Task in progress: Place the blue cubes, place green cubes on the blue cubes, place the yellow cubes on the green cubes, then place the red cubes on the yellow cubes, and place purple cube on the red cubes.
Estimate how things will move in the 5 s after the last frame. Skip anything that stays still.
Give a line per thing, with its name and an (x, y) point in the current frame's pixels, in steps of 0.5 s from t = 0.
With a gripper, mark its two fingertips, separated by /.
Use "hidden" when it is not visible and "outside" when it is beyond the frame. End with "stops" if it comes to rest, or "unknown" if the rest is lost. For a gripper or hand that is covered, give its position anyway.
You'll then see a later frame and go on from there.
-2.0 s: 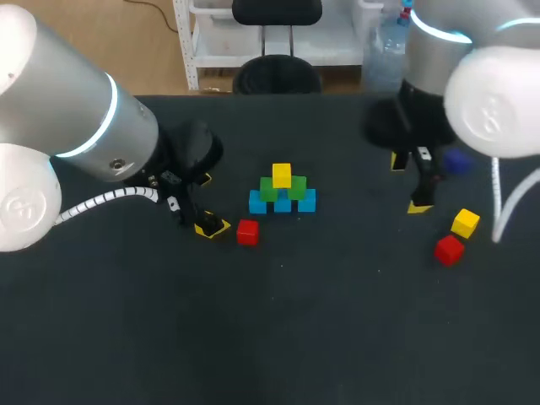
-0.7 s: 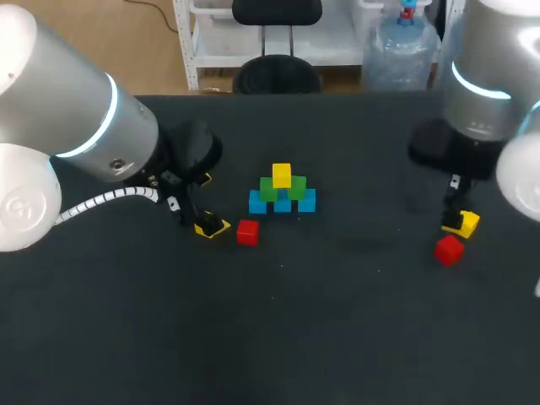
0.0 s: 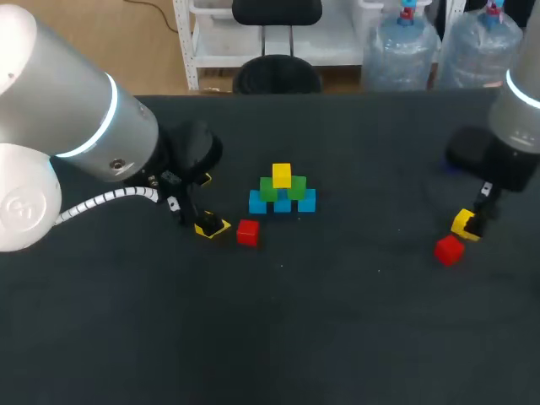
yellow cube: (464, 223) (464, 223) (465, 223) (464, 223) (463, 222) (458, 217) (453, 213) (432, 198) (400, 177) (366, 171) (340, 170)
robot's right gripper: (472, 236)/(489, 199) (474, 236)/(491, 201) (464, 232)/(477, 206) (469, 238)/(482, 212) (472, 239)/(484, 217) (472, 232)/(477, 221) (466, 230)/(470, 218) (451, 201)/(450, 189) (411, 177)/(411, 165) (375, 179)/(374, 166) (350, 178)/(349, 165)

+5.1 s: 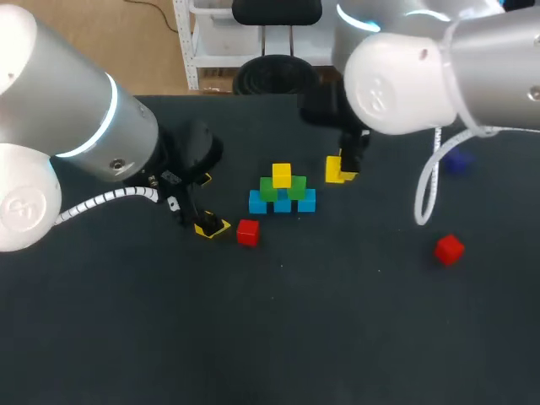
yellow cube: (335, 170) (318, 171) (308, 173) (304, 173) stops
robot's right gripper: (346, 177)/(345, 164) (328, 179)/(328, 166) (319, 180)/(318, 168) (314, 181)/(314, 169) stops

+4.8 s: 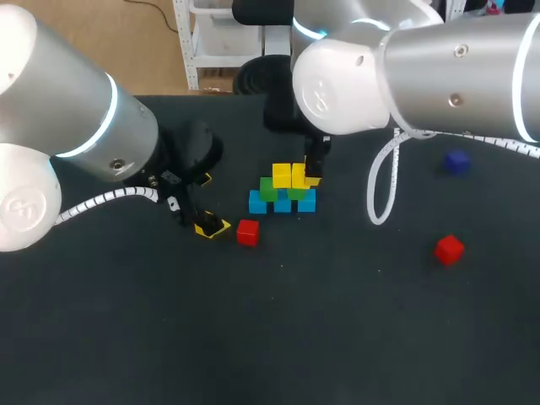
robot's right gripper: (311, 183)/(311, 172) (312, 186)/(311, 169) (312, 191)/(311, 165) (323, 190)/(323, 156) (329, 185)/(329, 175) (326, 181)/(326, 181) (320, 180)/(320, 180) stops

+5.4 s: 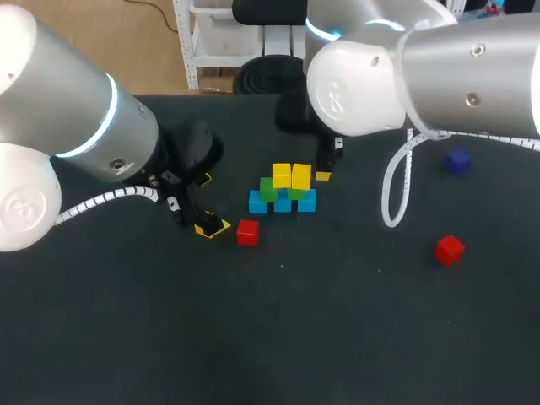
robot's right gripper: (323, 178)/(323, 178) (322, 177)/(322, 176) (320, 175)/(320, 174) (319, 174)/(319, 174) (318, 174)/(318, 173) (318, 173)/(318, 173) (317, 173)/(317, 173) (322, 174)/(322, 173) (332, 184)/(332, 183) (352, 199)/(355, 178) (367, 213)/(376, 175)

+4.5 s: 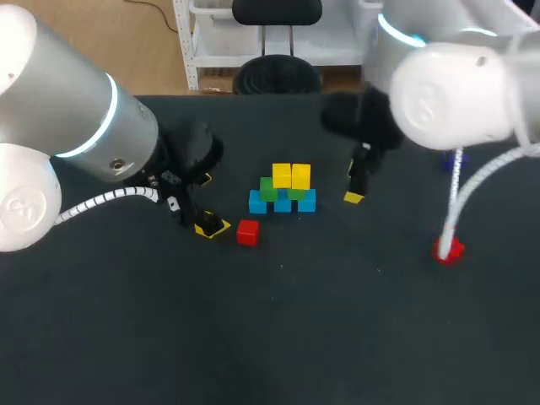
yellow cube: (207, 224) (207, 224) (207, 224) (207, 224) (207, 224) (207, 224) (207, 224) (207, 224) (208, 223) (209, 218) (210, 203)
robot's left gripper: (206, 182)/(223, 225) (206, 182)/(223, 225) (206, 182)/(223, 225) (208, 193)/(213, 242) (218, 191)/(201, 238) (223, 196)/(205, 238) (209, 197)/(190, 238) (211, 198)/(192, 237) (211, 202)/(199, 227) (208, 209)/(202, 221) (206, 193)/(202, 206)
robot's right gripper: (352, 199)/(355, 178) (367, 213)/(376, 175) (375, 217)/(386, 177) stops

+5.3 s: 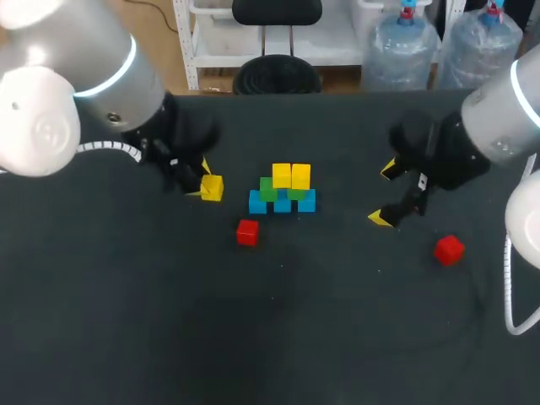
yellow cube: (212, 188) (228, 170) (243, 167) (254, 171) (255, 172) (258, 172) (260, 173) stops
robot's left gripper: (206, 177)/(204, 191) (223, 158)/(223, 173) (235, 157)/(235, 172) (248, 160)/(248, 175) (248, 162)/(249, 176) (250, 162)/(252, 175) (252, 162)/(253, 175) (253, 163)/(255, 177) stops

